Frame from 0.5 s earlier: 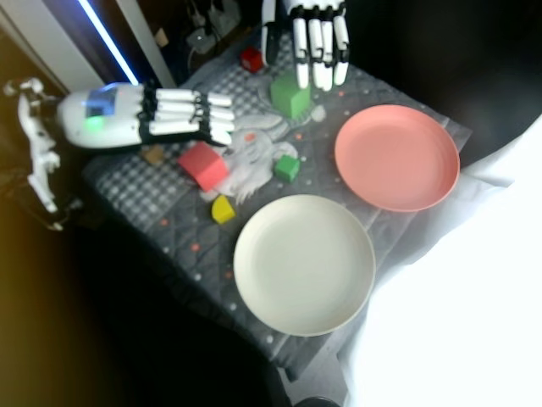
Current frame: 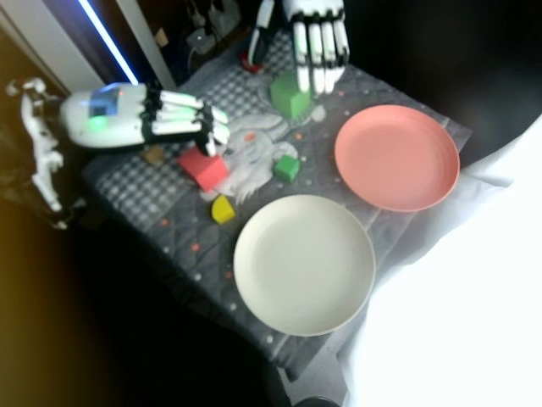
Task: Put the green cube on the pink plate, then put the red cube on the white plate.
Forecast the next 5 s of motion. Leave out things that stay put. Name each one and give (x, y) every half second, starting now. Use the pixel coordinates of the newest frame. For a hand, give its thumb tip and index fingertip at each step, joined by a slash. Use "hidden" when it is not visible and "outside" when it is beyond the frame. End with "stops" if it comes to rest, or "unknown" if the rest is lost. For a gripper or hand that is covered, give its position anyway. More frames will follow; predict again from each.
large green cube: (290, 96) (306, 88) (322, 80) (365, 81) (390, 113) (393, 137) (394, 142) stops
large red cube: (203, 165) (203, 165) (203, 165) (203, 165) (203, 165) (203, 165) (203, 165) (203, 165) (203, 165) (215, 160) (243, 175)
left robot hand: (183, 138)/(212, 154) (183, 139)/(212, 155) (182, 140)/(212, 156) (183, 141)/(213, 157) (184, 143)/(214, 159) (185, 144)/(216, 159) (185, 145)/(216, 159) (190, 161)/(227, 176) (188, 166)/(218, 182) (198, 161)/(229, 175) (224, 174)/(259, 189)
right robot hand: (252, 65)/(304, 90) (275, 67)/(317, 90) (298, 70)/(329, 90) (342, 82)/(378, 96) (366, 114)/(403, 131) (369, 136)/(409, 158) (329, 112)/(434, 133) (308, 57)/(401, 43) (300, 41)/(386, 16) (303, 37)/(387, 10) (304, 34)/(388, 7)

